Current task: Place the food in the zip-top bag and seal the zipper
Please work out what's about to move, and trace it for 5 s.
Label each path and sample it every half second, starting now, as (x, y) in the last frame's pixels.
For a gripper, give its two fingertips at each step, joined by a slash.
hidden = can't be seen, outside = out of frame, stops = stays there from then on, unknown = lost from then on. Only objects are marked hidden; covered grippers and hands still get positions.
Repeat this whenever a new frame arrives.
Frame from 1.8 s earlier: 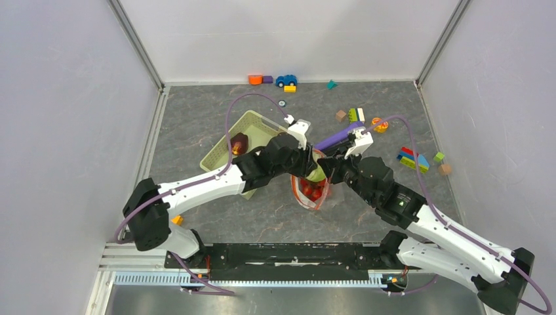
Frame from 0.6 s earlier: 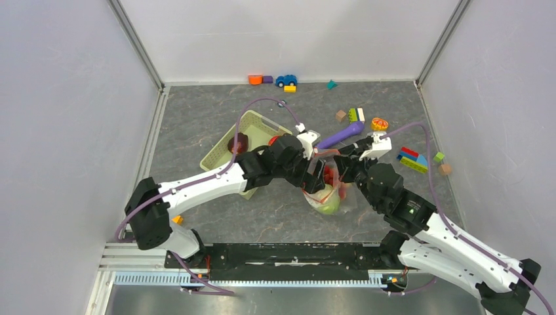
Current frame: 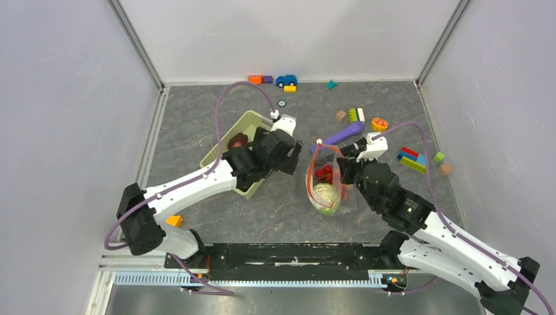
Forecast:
dark red apple with yellow patch: (238, 144) hidden (238, 145) (239, 144) (240, 143) (244, 140) (263, 136) (306, 164) (324, 174) (320, 168) (320, 168)
bunch of small red fruits: (329, 178) (329, 178) (329, 178) (329, 178) (329, 178) (329, 178) (330, 178) (334, 184) stops
robot's left gripper: (266, 150)/(291, 159) (229, 143)/(254, 143) (230, 147)/(252, 146) (230, 146)/(251, 145) (232, 143)/(250, 142) (234, 142)/(251, 142) (257, 139)/(274, 143) (310, 175)/(320, 189) (314, 169)/(328, 181) (299, 157)/(318, 164) (300, 159)/(323, 169)
robot's right gripper: (339, 157)/(339, 157) (340, 157)/(340, 157) (340, 158)/(340, 158) (340, 158)/(340, 158) (339, 159)/(339, 159) (339, 159)/(339, 159) (337, 159)/(337, 159) (332, 159)/(332, 159) (328, 162)/(328, 162) (325, 165)/(325, 165) (325, 165)/(325, 165)

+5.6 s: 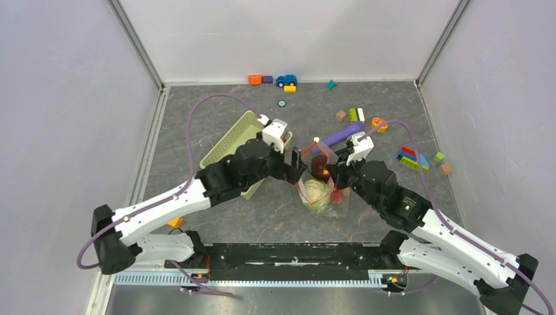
light green plastic basket: (246, 154) (246, 154) (246, 154) (246, 154) (246, 154) (248, 155) (249, 155) (250, 157) (252, 160) stops
bright red apple: hidden hidden (277, 144) (277, 144) (277, 144) (279, 144) (279, 144) (280, 147) (282, 151) stops
white garlic bulb: hidden hidden (255, 160) hidden hidden (263, 160) (264, 160) (266, 161) (270, 163) stops
robot's left gripper: (283, 154)/(306, 165) (237, 151)/(262, 150) (236, 155)/(259, 151) (245, 158)/(267, 155) (250, 162)/(267, 160) (257, 162)/(261, 162) (250, 157)/(261, 156) (253, 167)/(266, 167) (258, 169)/(270, 168) (261, 175)/(272, 176) (254, 169)/(266, 169)

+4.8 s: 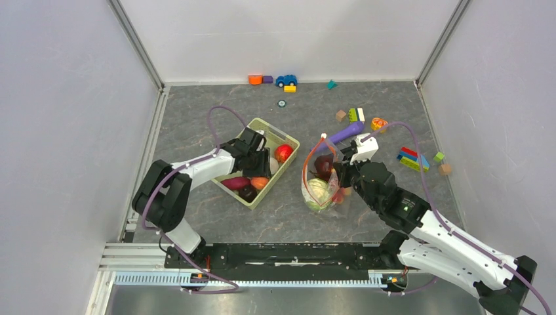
clear zip-top bag with orange zipper: (326, 178) (326, 178) (324, 179) (324, 180) (324, 181) (323, 181) (323, 181) (317, 176) (314, 178) (320, 178) (325, 177)
pale green cabbage: (318, 193) (318, 193) (318, 194) (319, 197) (320, 197) (319, 197) (319, 197) (310, 194) (307, 196) (314, 198) (322, 199)
orange peach: (259, 181) (257, 167) (297, 172) (318, 176) (314, 177) (311, 176) (310, 173) (306, 172) (318, 177) (329, 184) (330, 184)
bunch of small red fruits: (336, 190) (336, 190) (336, 190) (335, 191) (335, 191) (335, 191) (335, 191) (322, 181) (295, 186) (303, 185) (311, 181)
robot's left gripper: (258, 176)/(270, 176) (254, 157)/(266, 156) (302, 158)/(311, 164) (320, 161)/(330, 167) (319, 158)/(338, 170) (302, 152)/(322, 164) (291, 174)/(302, 178) (297, 168)/(297, 168) (308, 165)/(308, 165) (298, 160)/(318, 171) (269, 142)/(294, 149)
robot's right gripper: (335, 162)/(335, 162) (335, 162)/(335, 162) (330, 163)/(330, 163) (331, 164)/(331, 164) (333, 164)/(333, 164) (334, 163)/(334, 163) (335, 163)/(335, 163) (338, 165)/(338, 165) (345, 167)/(345, 167) stops

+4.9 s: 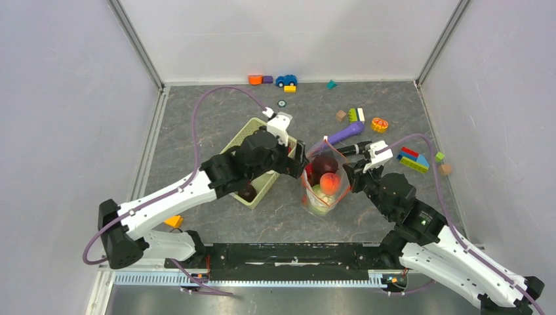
orange peach: (330, 184) (329, 184) (328, 184) (324, 184) (318, 183) (316, 183) (316, 183) (316, 183) (316, 183) (313, 183) (310, 182)
bright red apple: (282, 152) (282, 152) (282, 152) (282, 152) (282, 152) (282, 151) (285, 137) (318, 160) (327, 167) (329, 183) (329, 183)
robot's left gripper: (283, 150)/(307, 160) (248, 140)/(271, 140) (261, 150)/(281, 150) (268, 152)/(287, 152) (277, 155)/(286, 154) (276, 154)/(285, 153) (270, 138)/(279, 138) (316, 165)/(321, 173) (318, 165)/(325, 174) (314, 158)/(329, 176) (295, 149)/(314, 165)

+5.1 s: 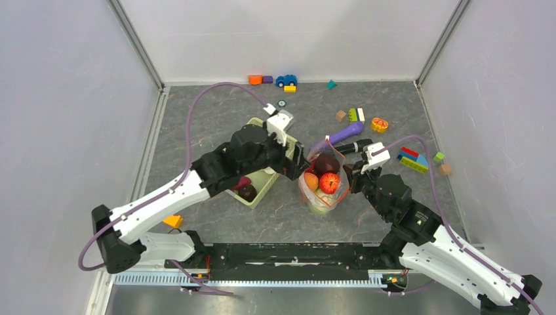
purple sweet potato: (235, 183) (235, 183) (235, 183) (235, 184) (235, 184) (248, 176) (248, 178) (248, 178) hidden hidden (255, 168)
robot's left gripper: (289, 148)/(310, 163) (227, 168)/(252, 167) (225, 175)/(249, 170) (226, 181)/(249, 175) (229, 182)/(251, 175) (243, 170)/(264, 162) (239, 176)/(260, 169) (239, 182)/(261, 180) (244, 180)/(265, 181) (248, 176)/(269, 171) (248, 171)/(267, 158)

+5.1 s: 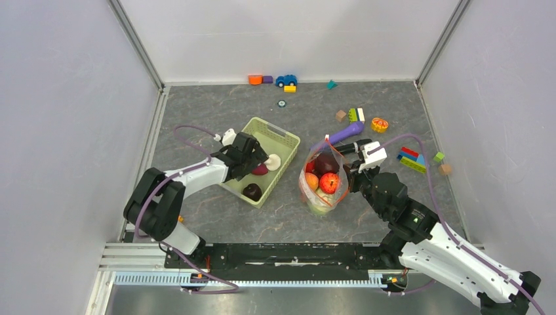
purple sweet potato: (255, 168) (255, 167) (254, 155) (286, 162) (320, 169) (325, 172) (317, 174) (315, 179) stops
robot's left gripper: (247, 171)/(265, 157) (250, 167)/(260, 159) (247, 152)/(257, 145) (274, 141)/(285, 142) (325, 159)/(333, 167) (321, 162)/(332, 170) (310, 160)/(327, 169) (315, 160)/(335, 175) (275, 146)/(300, 156) (244, 154)/(269, 154) (245, 160)/(267, 158)

